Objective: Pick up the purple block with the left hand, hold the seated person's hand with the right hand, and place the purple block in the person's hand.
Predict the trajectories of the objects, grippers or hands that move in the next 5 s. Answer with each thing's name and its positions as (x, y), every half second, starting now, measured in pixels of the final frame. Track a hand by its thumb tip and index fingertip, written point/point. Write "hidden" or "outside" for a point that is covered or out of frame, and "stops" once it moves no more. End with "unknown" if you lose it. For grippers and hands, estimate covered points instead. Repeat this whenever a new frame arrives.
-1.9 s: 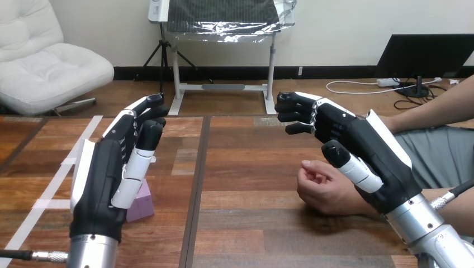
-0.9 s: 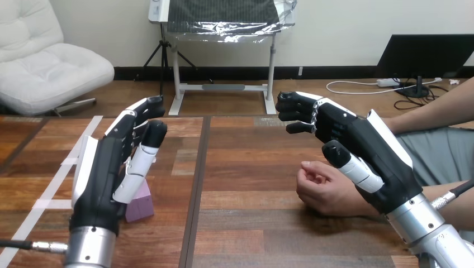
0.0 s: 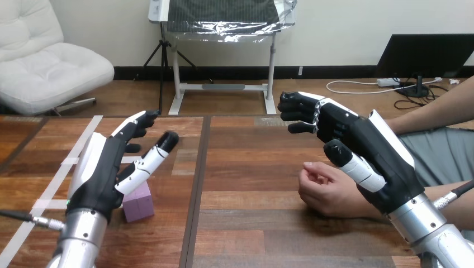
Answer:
purple block: (137, 200) (137, 200) (137, 200) (137, 200) (137, 200) (137, 200) (137, 200) (134, 200) (126, 199) (123, 201) (122, 202)
left robot hand: (175, 133)/(158, 113) (178, 150)/(155, 124) (179, 163)/(154, 135) (177, 175)/(152, 147) (176, 188)/(150, 159) (174, 199)/(148, 169) (173, 203)/(148, 171) (164, 207)/(144, 170) (153, 206)/(139, 176) (153, 208)/(138, 183) (153, 209)/(138, 184)
human hand on the left: (304, 164)/(307, 174) (312, 167)/(315, 177) stops

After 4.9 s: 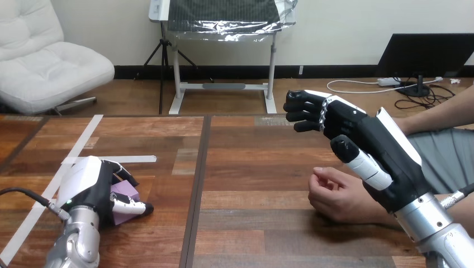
purple block: (122, 202) (122, 202) (128, 196) (134, 191) (144, 189) (150, 181) (150, 161) (151, 152) (152, 156) stops
left robot hand: (153, 209)/(138, 184) (154, 209)/(139, 185) (161, 201)/(143, 178) (169, 195)/(150, 171) (181, 194)/(161, 169) (190, 185)/(169, 160) (193, 165)/(169, 139) (195, 156)/(171, 128) (196, 159)/(172, 132) stops
right robot hand: (334, 138)/(287, 94) (333, 138)/(287, 95) (325, 149)/(287, 105) (317, 160)/(290, 116) (315, 173)/(298, 131) (320, 178)/(308, 139) (326, 174)/(320, 134) (336, 160)/(330, 116) (343, 155)/(339, 111) (344, 157)/(344, 113) (347, 174)/(352, 127)

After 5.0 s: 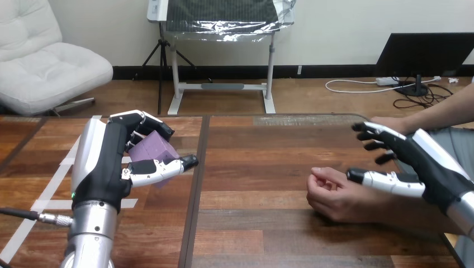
purple block: (154, 158) (150, 154) (153, 150) (155, 147) (153, 145) (150, 145) (149, 143) (149, 143) (149, 142) (145, 138) (139, 138)
left robot hand: (198, 159)/(173, 133) (196, 156)/(170, 130) (199, 154)/(174, 126) (201, 152)/(176, 123) (199, 150)/(173, 121) (197, 149)/(171, 120) (196, 147)/(169, 118) (196, 147)/(169, 118) (196, 145)/(168, 116) (193, 140)/(164, 113) (187, 138)/(157, 112)
right robot hand: (347, 174)/(352, 127) (352, 193)/(360, 141) (357, 201)/(366, 144) (361, 209)/(368, 148) (370, 223)/(367, 161) (376, 231)/(367, 169) (382, 238)/(369, 176) (387, 242)/(372, 181) (388, 241)/(376, 186) (387, 238)/(379, 188) (389, 237)/(383, 190)

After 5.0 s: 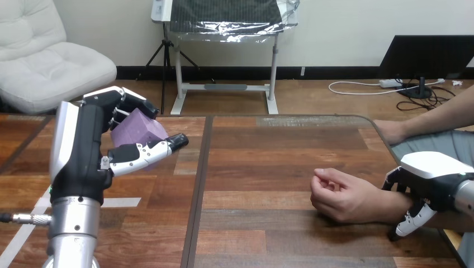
purple block: (139, 138) (139, 138) (139, 138) (141, 139) (146, 138) (152, 137) (155, 136) (158, 135) (163, 135) (175, 135) (194, 137)
left robot hand: (187, 138)/(157, 112) (187, 138)/(157, 112) (187, 138)/(158, 113) (188, 141)/(159, 114) (192, 137)/(163, 113) (195, 135)/(167, 112) (197, 133)/(171, 111) (199, 132)/(175, 110) (204, 132)/(180, 110) (213, 134)/(191, 112) (231, 136)/(209, 113)
right robot hand: (389, 237)/(383, 190) (389, 235)/(386, 190) (389, 235)/(387, 190) (388, 235)/(386, 190) (385, 231)/(383, 185) (381, 226)/(380, 179) (373, 218)/(372, 170) (365, 211)/(365, 163) (363, 209)/(363, 161) (360, 206)/(360, 158) (352, 203)/(353, 157)
human hand on the left: (315, 171)/(320, 181) (314, 170)/(319, 180) (315, 170)/(320, 180) (315, 171)/(319, 180) (317, 164)/(301, 181) (317, 155)/(284, 182) (310, 143)/(269, 184) (304, 132)/(256, 184) (301, 130)/(254, 181) (298, 125)/(250, 176) (288, 125)/(244, 177)

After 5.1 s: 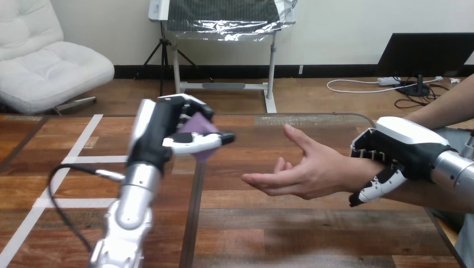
purple block: (199, 137) (219, 139) (236, 141) (242, 138) (244, 133) (246, 132) (249, 133) (250, 133) (253, 133) (254, 133) (257, 139)
left robot hand: (235, 137)/(213, 113) (255, 140)/(234, 117) (271, 143)/(251, 119) (279, 139)/(256, 114) (282, 134)/(259, 109) (284, 133)/(263, 108) (286, 134)/(266, 109) (288, 135)/(269, 110) (290, 135)/(274, 105) (298, 131)/(278, 99) (290, 116)/(271, 96)
right robot hand: (350, 202)/(352, 156) (338, 198)/(340, 152) (328, 193)/(330, 146) (324, 187)/(326, 138) (321, 183)/(325, 135) (321, 182)/(325, 135) (323, 182)/(326, 136) (324, 184)/(327, 136) (326, 184)/(326, 137) (320, 183)/(318, 135) (312, 178)/(310, 133)
human hand on the left: (285, 125)/(242, 178) (273, 119)/(231, 172) (263, 113)/(221, 165) (253, 110)/(224, 158) (248, 107)/(228, 152) (250, 106)/(230, 151) (253, 107)/(232, 151) (256, 107)/(234, 152) (258, 106)/(235, 151) (258, 109)/(236, 152) (258, 115)/(237, 155)

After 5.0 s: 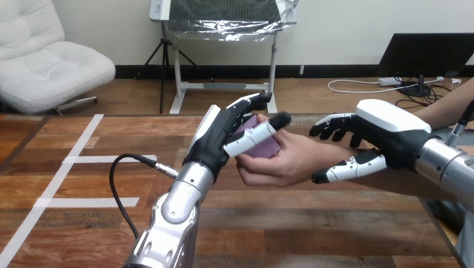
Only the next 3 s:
purple block: (257, 139) (258, 141) (258, 139) (259, 142) (261, 144) (262, 146) (264, 147)
left robot hand: (290, 116)/(271, 96) (279, 103)/(269, 93) (276, 104)/(264, 93) (272, 108)/(260, 97) (261, 110)/(251, 90) (227, 101)/(225, 74) (197, 109)/(205, 72)
right robot hand: (312, 178)/(310, 133) (310, 174)/(307, 122) (310, 170)/(307, 111) (313, 153)/(313, 98) (330, 126)/(321, 81) (348, 119)/(319, 73) (364, 122)/(316, 71)
human hand on the left: (258, 115)/(237, 155) (263, 121)/(236, 154) (264, 121)/(237, 153) stops

